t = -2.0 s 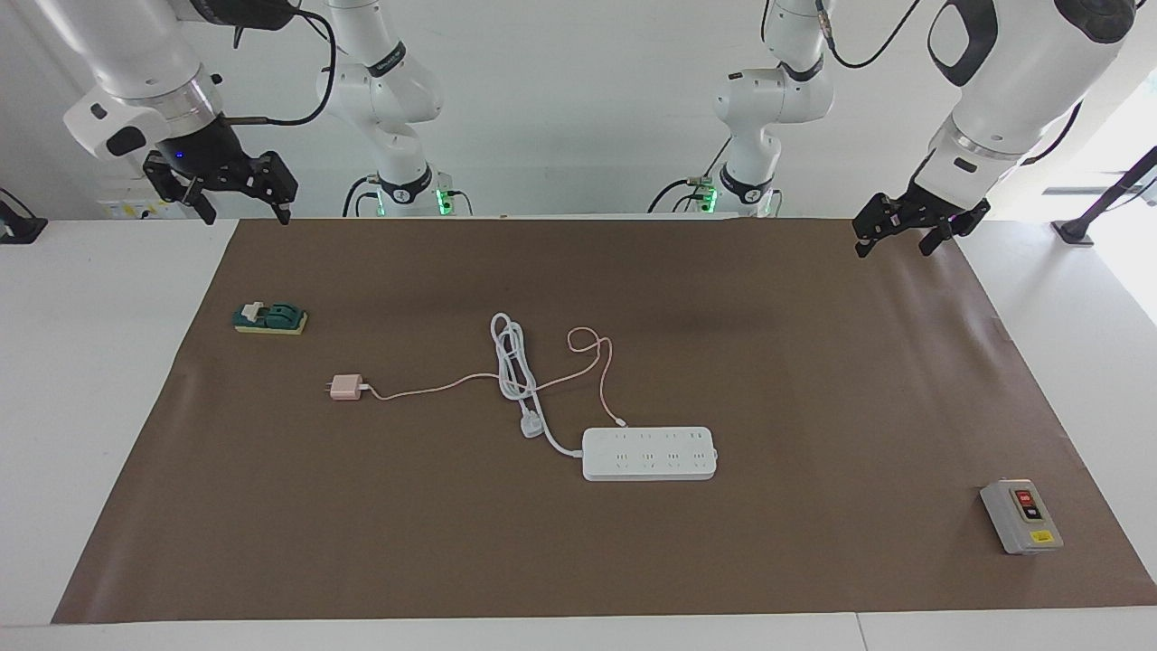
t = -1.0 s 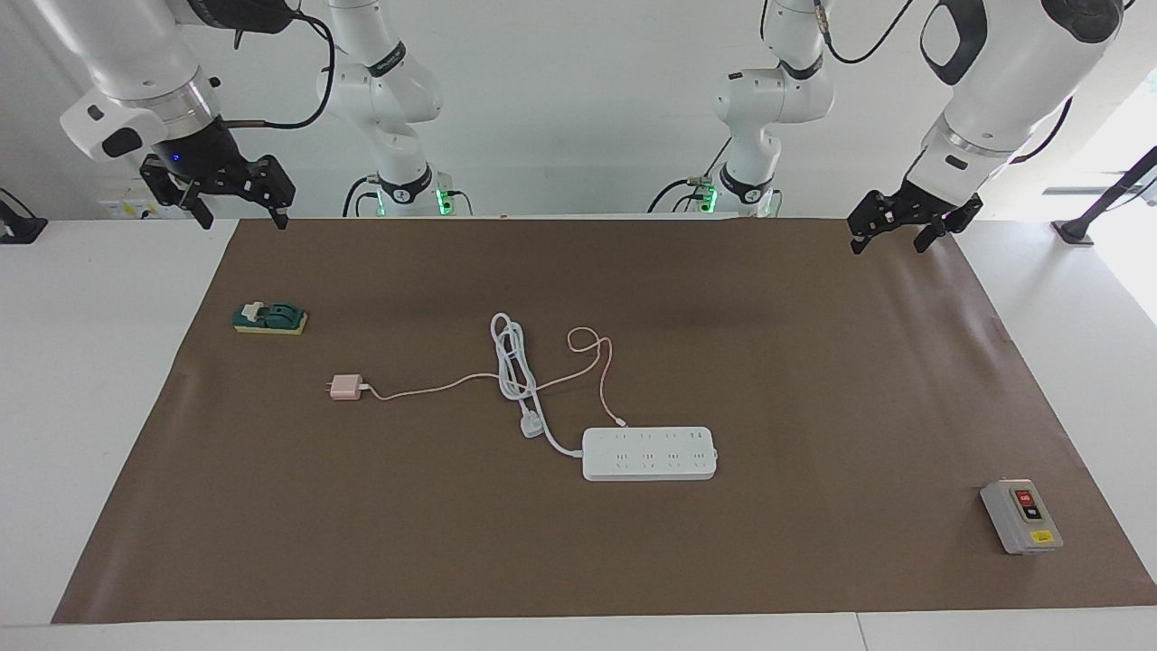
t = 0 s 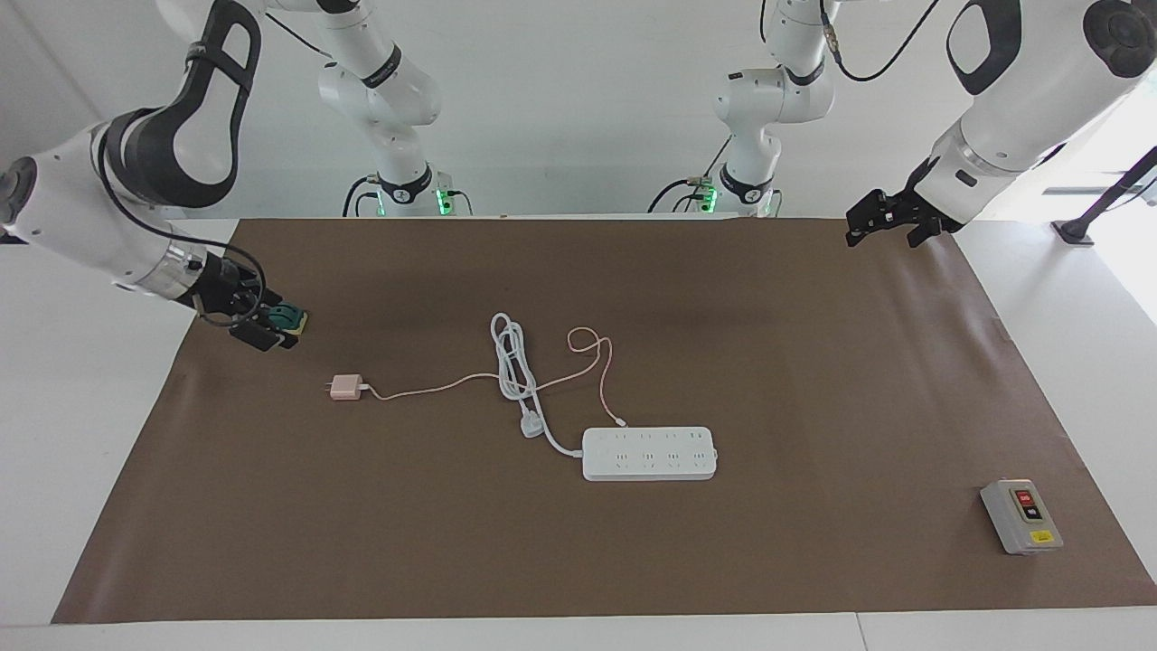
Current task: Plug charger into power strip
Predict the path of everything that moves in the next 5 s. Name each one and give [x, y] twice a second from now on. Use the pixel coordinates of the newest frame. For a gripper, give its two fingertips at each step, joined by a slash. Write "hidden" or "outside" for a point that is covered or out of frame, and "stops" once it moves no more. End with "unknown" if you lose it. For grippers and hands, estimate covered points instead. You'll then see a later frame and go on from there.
pink charger: [345, 387] [345, 387] [345, 387] [345, 387] [346, 385] [357, 380] [425, 356] [527, 339] [601, 332] [628, 339] [635, 354]
robot's left gripper: [856, 240]/[913, 239] [794, 250]/[837, 264] [785, 280]/[801, 307] [772, 310]/[773, 341] [719, 327]/[721, 357] [695, 316]/[693, 351] [668, 331]/[663, 363] [653, 334]/[648, 364] [640, 341]/[635, 369] stops
robot's right gripper: [277, 302]/[292, 340] [320, 347]/[322, 391] [337, 362]/[338, 407] [341, 367]/[342, 409] [344, 379]/[344, 400] [350, 377]/[352, 398] [417, 351]/[421, 374] [524, 339]/[529, 361] [591, 326]/[598, 348] [618, 340]/[625, 362] [622, 348]/[629, 371]

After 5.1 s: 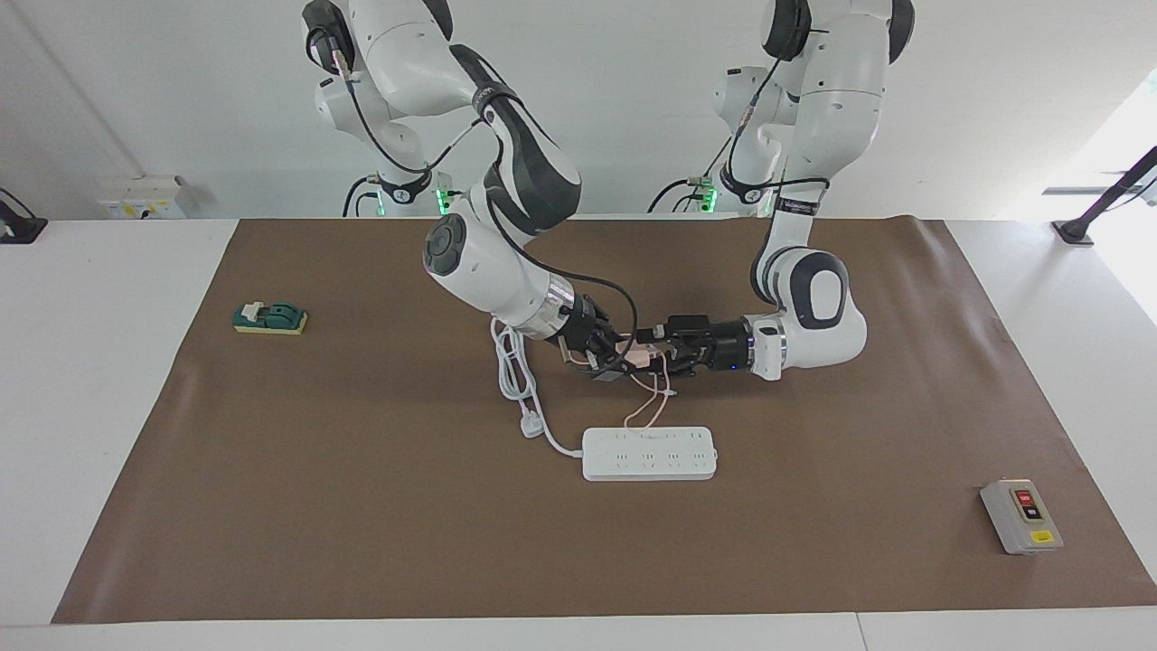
pink charger: [636, 358] [636, 358] [637, 360] [652, 364] [706, 351] [796, 319] [873, 293] [905, 295] [909, 292] [906, 283] [880, 307]
robot's left gripper: [641, 340]/[636, 368] [632, 348]/[630, 362] [631, 350]/[630, 361] [644, 361]/[646, 371] [709, 351]/[717, 360] [811, 304]/[825, 309] [883, 281]/[900, 285] [901, 297]/[918, 301] [897, 287]/[913, 287] [904, 277]/[921, 275] [848, 322]/[861, 312]
robot's right gripper: [622, 349]/[629, 371] [622, 349]/[629, 371] [622, 349]/[628, 373] [575, 354]/[575, 406] [472, 327]/[476, 379] [377, 304]/[410, 339] [271, 296]/[331, 302] [220, 244]/[292, 241] [224, 227]/[292, 223] stops

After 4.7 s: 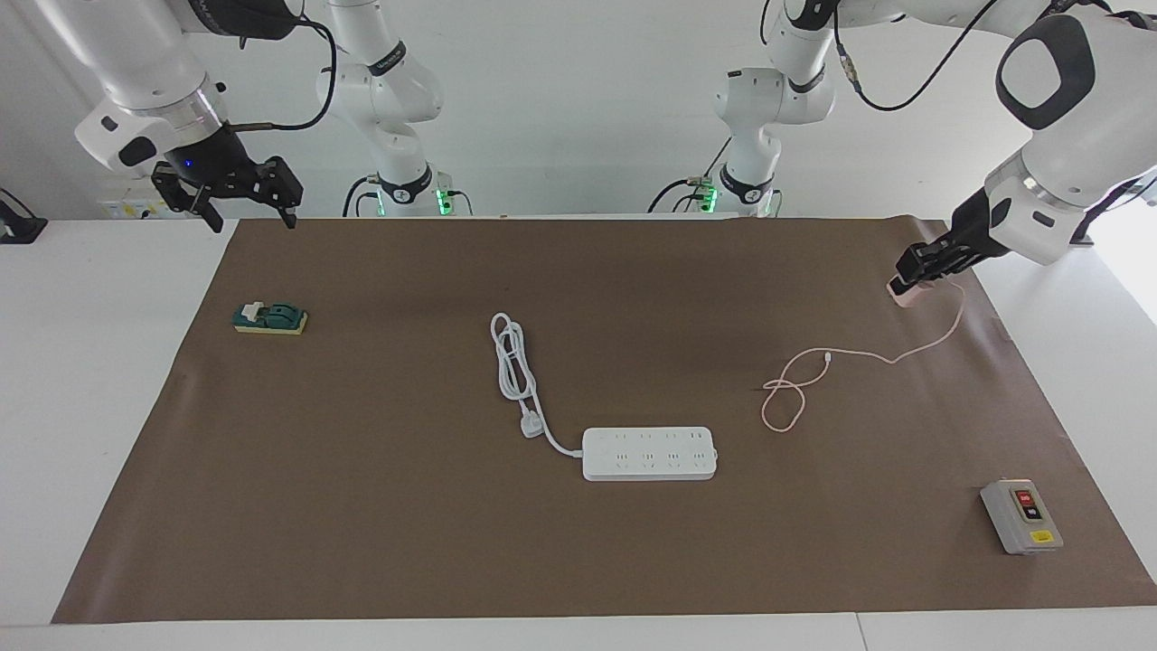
pink charger: [906, 291] [852, 325] [770, 385] [727, 412] [714, 419] [705, 424] stops
robot's left gripper: [888, 294]/[904, 289] [820, 354]/[829, 341] [758, 408]/[760, 391] [729, 422]/[731, 405] [711, 430]/[712, 413] [706, 437]/[706, 420] stops

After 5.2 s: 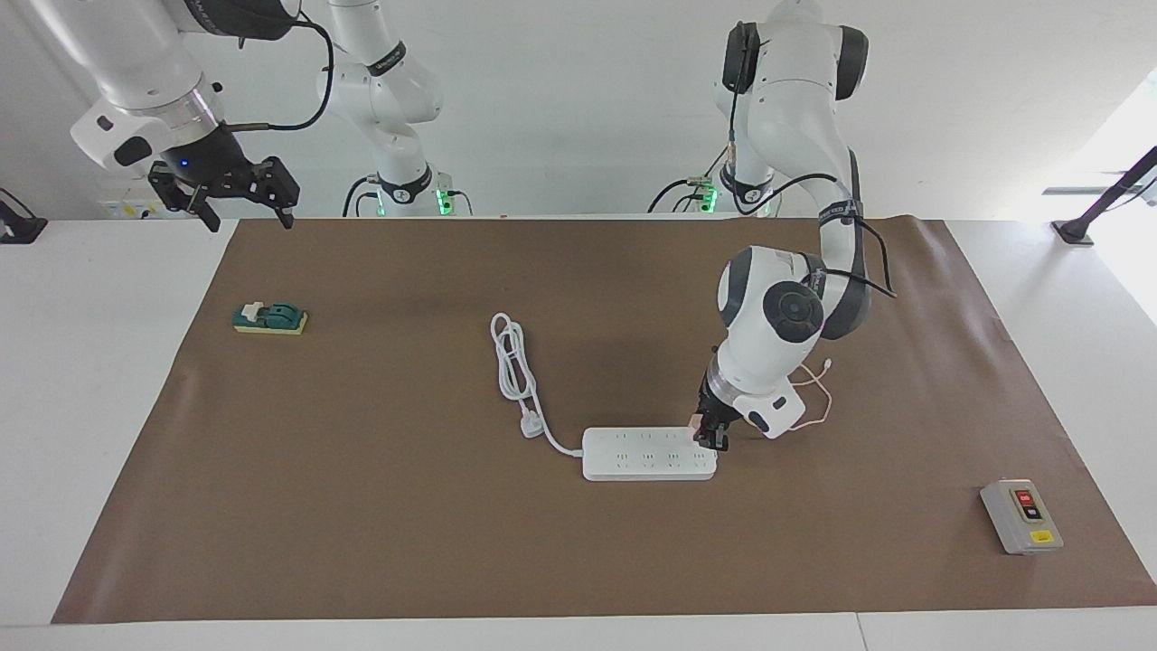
robot's left gripper: [701, 439]/[701, 422] [702, 438]/[701, 421] [699, 438]/[698, 421] [698, 440]/[697, 423] [698, 441]/[697, 424] [693, 443]/[692, 427] [693, 443]/[692, 427] [694, 442]/[692, 421] [700, 448]/[693, 401] stops

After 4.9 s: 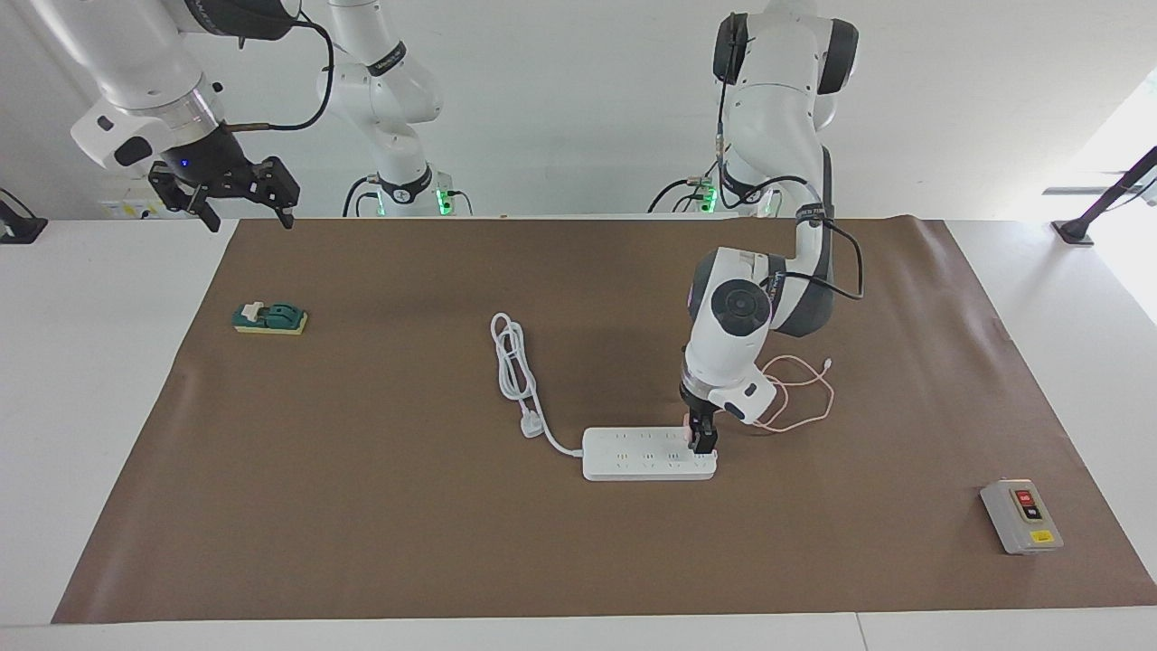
robot's left gripper: [697, 445]/[689, 398] [698, 450]/[690, 403] [704, 456]/[694, 410] [706, 456]/[696, 410] [724, 438]/[711, 389] [783, 400]/[783, 349] [937, 360]/[956, 317] [963, 286]/[1000, 256] [939, 258]/[978, 233] [870, 270]/[917, 253] [878, 254]/[932, 244]

